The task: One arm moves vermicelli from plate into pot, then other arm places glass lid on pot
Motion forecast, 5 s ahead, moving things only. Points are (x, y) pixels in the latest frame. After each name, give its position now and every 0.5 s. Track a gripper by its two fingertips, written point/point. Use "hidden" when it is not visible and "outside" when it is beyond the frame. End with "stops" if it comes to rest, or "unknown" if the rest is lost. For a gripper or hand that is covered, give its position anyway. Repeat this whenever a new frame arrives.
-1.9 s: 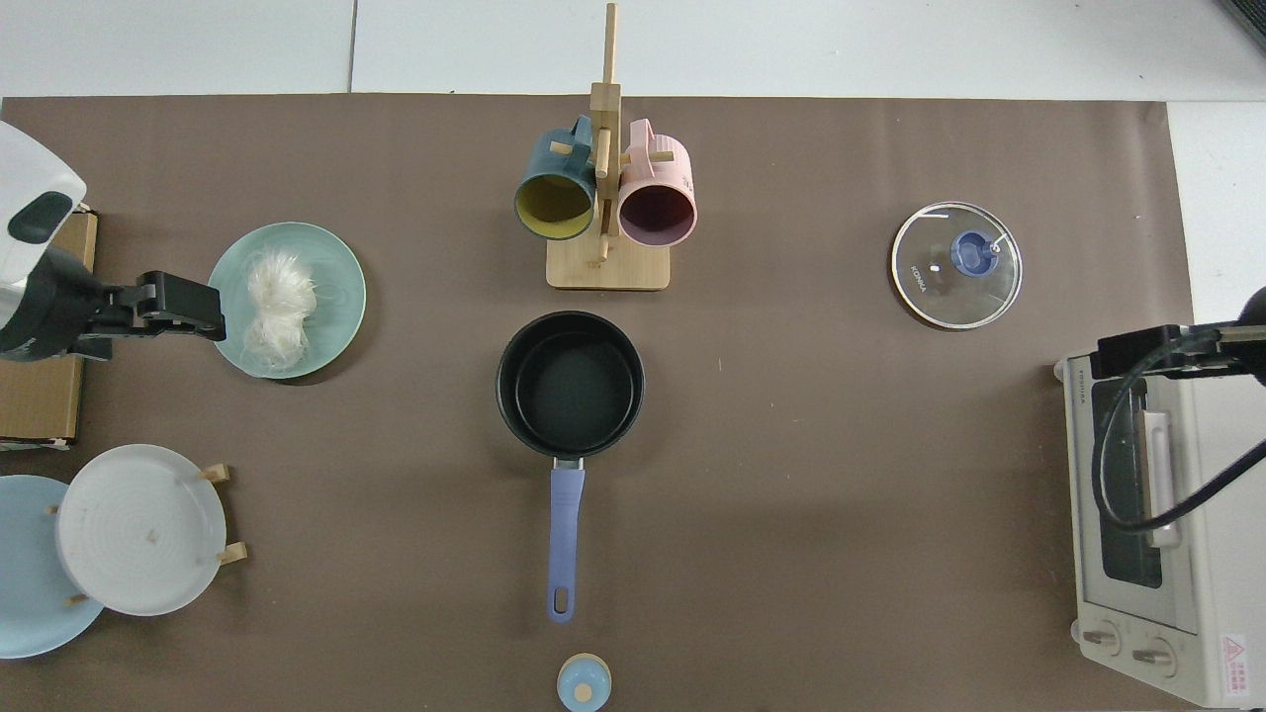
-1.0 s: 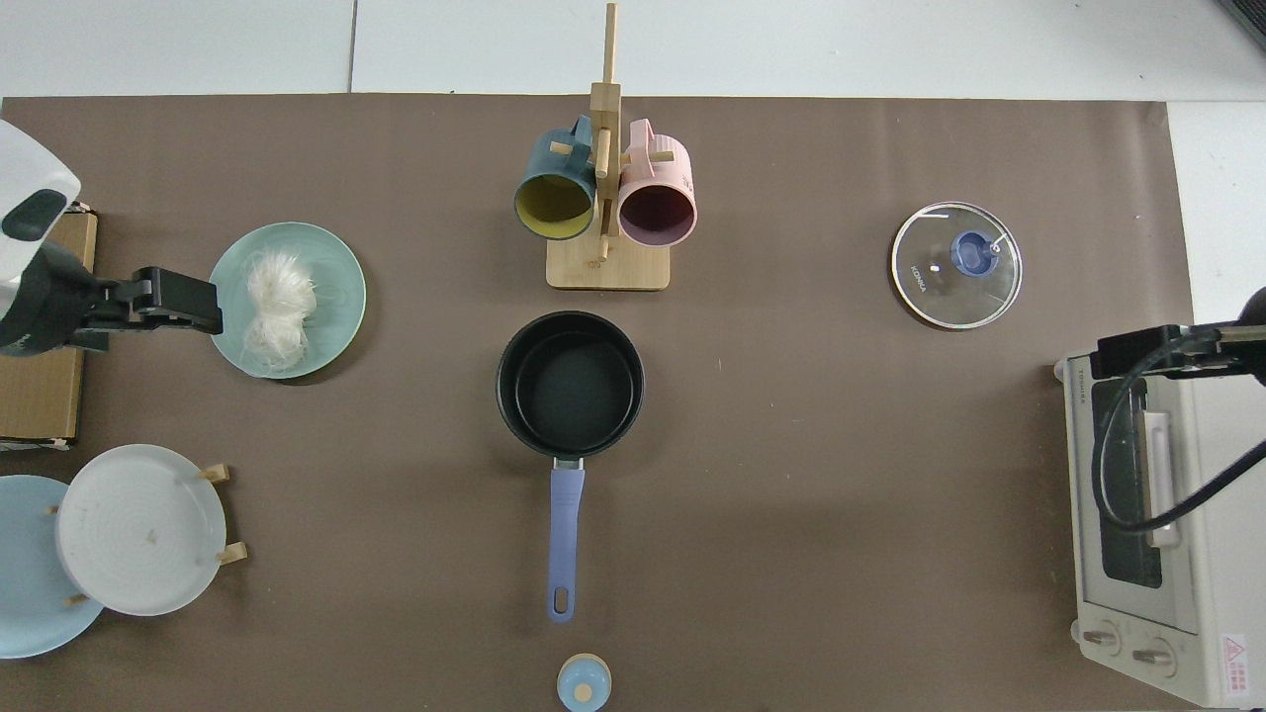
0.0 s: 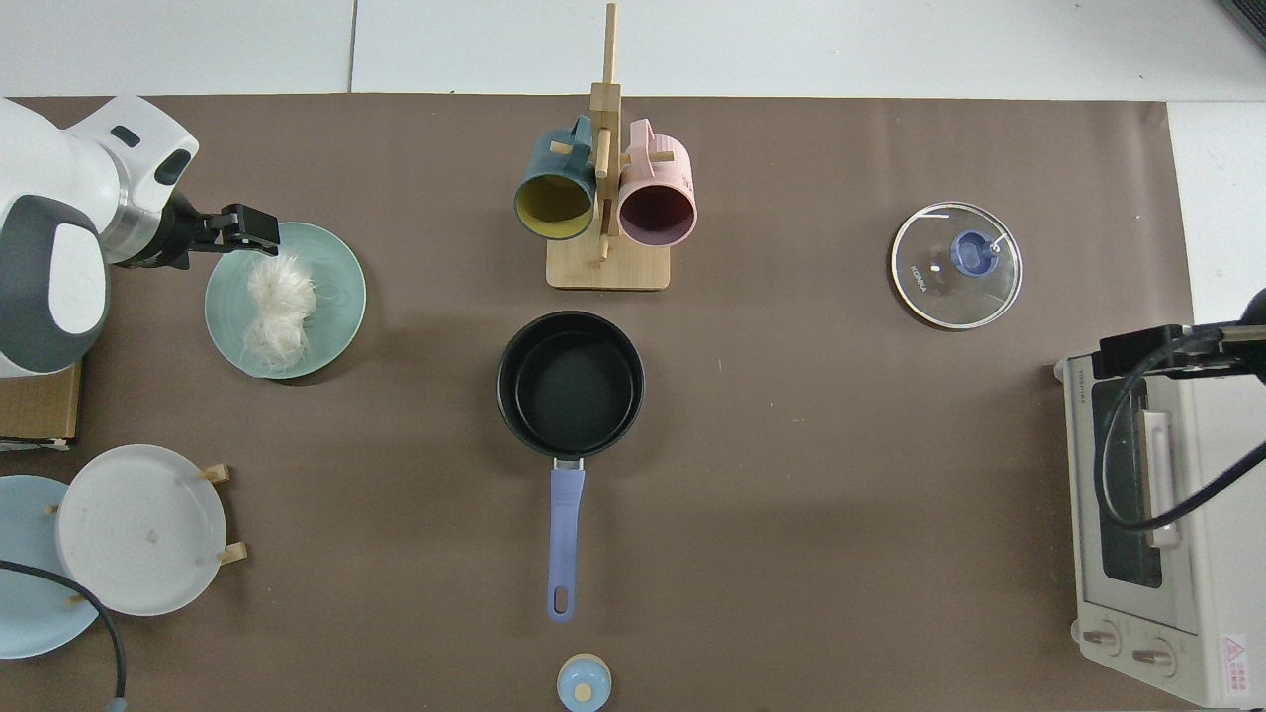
white vermicelli bundle: (279, 309) (279, 309) (279, 309) (278, 308) (259, 299) (287, 320) (438, 359) (518, 380) (561, 390) (569, 389) (571, 379)
robot's left gripper: (271, 248)/(187, 260) (306, 274)/(230, 284) (322, 290)/(250, 300) (324, 297)/(267, 305) (295, 282)/(258, 289) (322, 291)/(279, 303) (479, 324)/(439, 337) (563, 348)/(526, 359) (584, 349)/(551, 359) (593, 361)/(562, 370) (591, 341)/(529, 360)
robot's right gripper: (1215, 367)/(1104, 367) (1214, 367)/(1104, 367) (1214, 367)/(1104, 367) (1249, 363)/(1140, 359) (1185, 316)/(1087, 312) (1103, 271)/(1021, 265) (1049, 253)/(975, 254) (1018, 249)/(949, 254) (1011, 247)/(943, 254) (1005, 251)/(938, 259) (986, 256)/(943, 261)

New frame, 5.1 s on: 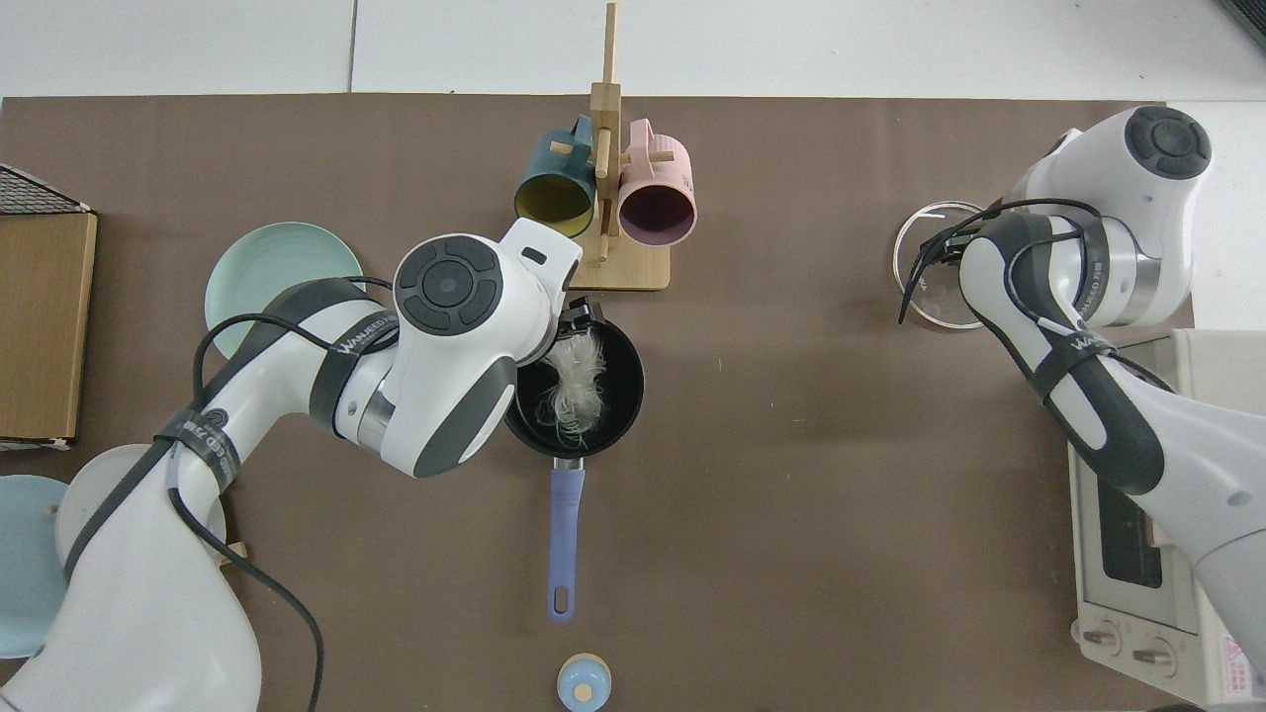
glass lid with blue knob: (957, 265) (957, 259) (896, 289) (813, 381) (693, 418) (589, 404) (570, 386) hidden (567, 380) stops
robot's left gripper: (576, 327)/(506, 349) (412, 289)/(321, 310) (226, 320)/(119, 331) (218, 327)/(113, 336) (205, 326)/(100, 337) stops
robot's right gripper: (980, 258)/(946, 262) (978, 252)/(945, 256) (921, 280)/(885, 284) (840, 378)/(801, 378) (717, 418)/(679, 411) (614, 404)/(578, 391) (595, 383)/(561, 369) (574, 384)/(541, 370) (595, 362)/(563, 346) (584, 372)/(552, 355) (583, 375)/(552, 359)

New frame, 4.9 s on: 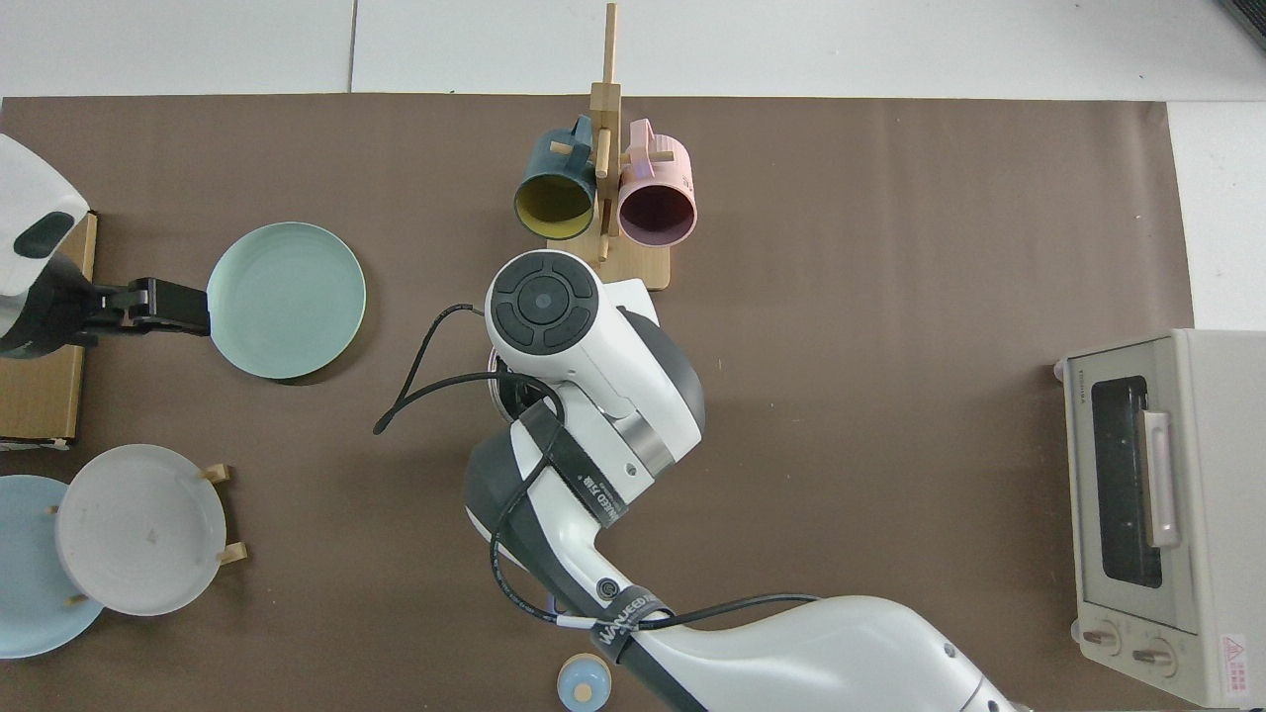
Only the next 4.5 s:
robot's right gripper: (584, 374)/(553, 358) (585, 380)/(553, 364) (589, 386)/(557, 370) (612, 393)/(547, 360) (615, 388)/(542, 352) (699, 362)/(606, 334) (930, 284)/(832, 283) (1124, 291)/(1015, 291) (1216, 371)/(1103, 366) (1215, 371)/(1103, 364)

